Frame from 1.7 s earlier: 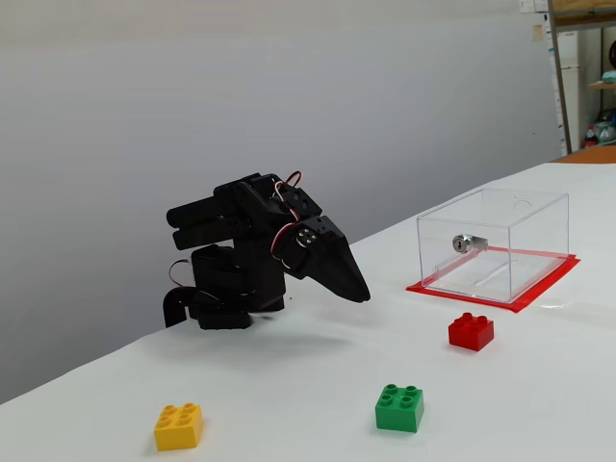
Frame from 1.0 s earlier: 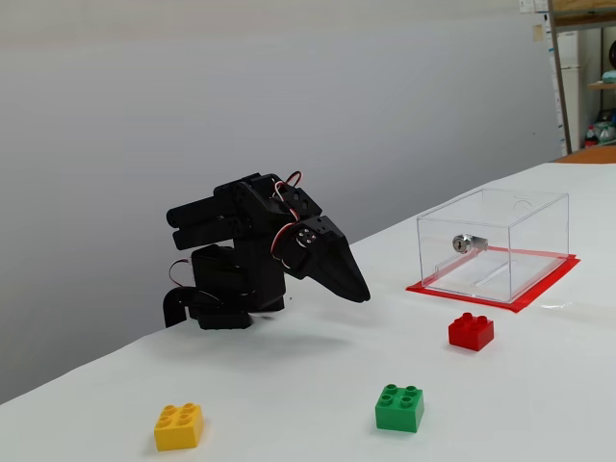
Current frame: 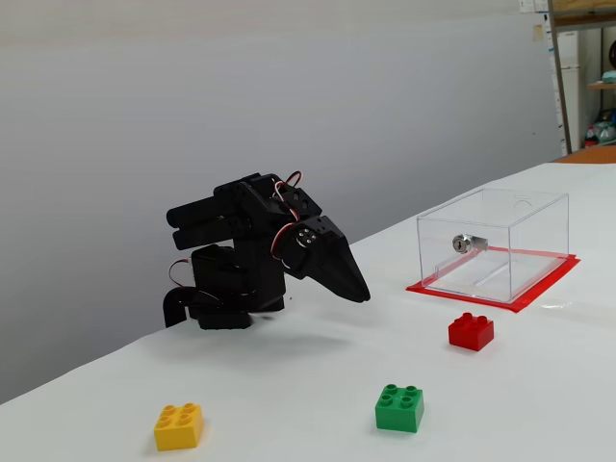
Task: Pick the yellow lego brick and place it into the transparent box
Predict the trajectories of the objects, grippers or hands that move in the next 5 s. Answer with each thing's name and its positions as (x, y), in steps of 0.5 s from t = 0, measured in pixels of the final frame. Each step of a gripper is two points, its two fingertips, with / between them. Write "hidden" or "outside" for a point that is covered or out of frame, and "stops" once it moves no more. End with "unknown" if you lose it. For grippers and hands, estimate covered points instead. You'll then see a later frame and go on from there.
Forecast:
gripper: (358, 318)/(358, 319) (358, 318)/(358, 319) (358, 318)/(358, 318) (360, 304)/(360, 304) (342, 274)/(342, 274) (332, 248)/(332, 248) (299, 244)/(299, 244) (234, 269)/(234, 269) (176, 309)/(175, 309) (180, 351)/(179, 351) (175, 358)/(140, 361)

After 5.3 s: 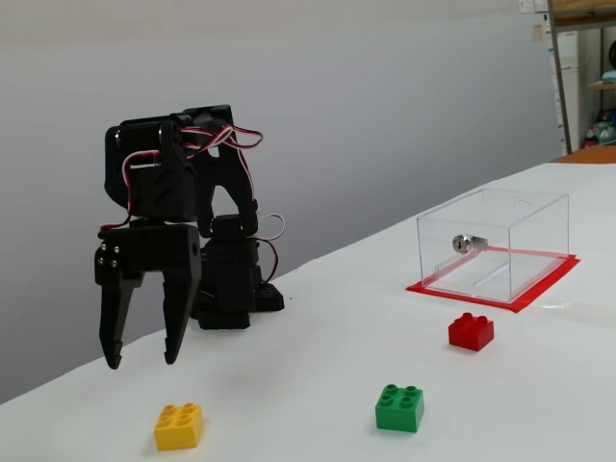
yellow lego brick: (179, 427) (179, 427) (179, 427) (179, 427) (180, 427) (181, 427) (181, 413) (180, 391) (172, 356) (192, 251) (262, 147)
gripper: (159, 367)/(121, 369) (168, 391)/(119, 395) (192, 416)/(145, 421) (196, 418)/(150, 423) (197, 430)/(152, 435) (197, 432)/(153, 436) (197, 431)/(171, 434) (197, 430)/(171, 433) (192, 366)/(164, 368) (216, 261)/(186, 264) (281, 162)/(254, 164)

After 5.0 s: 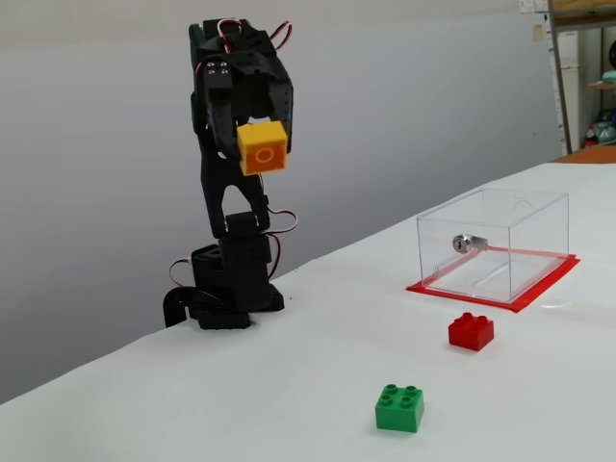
yellow lego brick: (262, 147) (353, 107) (413, 102) (444, 115) (460, 135) (477, 155) (486, 199) (497, 247) (530, 252) (543, 254) (543, 254)
gripper: (281, 162)/(254, 164) (373, 118)/(354, 120) (425, 103)/(417, 105) (454, 128)/(454, 130) (476, 139)/(482, 140) (476, 159)/(483, 161) (476, 164)/(483, 167) (476, 164)/(489, 170) (476, 164)/(489, 170) (483, 166)/(495, 173) (473, 161)/(473, 161)

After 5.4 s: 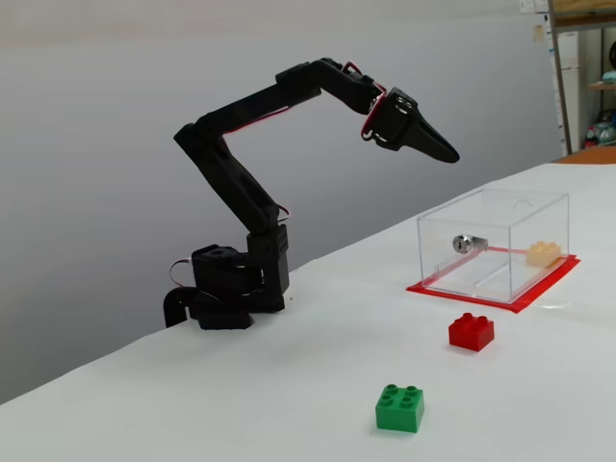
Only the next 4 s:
gripper: (455, 162)/(455, 162) (423, 181)/(423, 182) (389, 223)/(389, 223) (370, 266)/(370, 267) (359, 304)/(358, 304) (354, 322)/(353, 322) stops

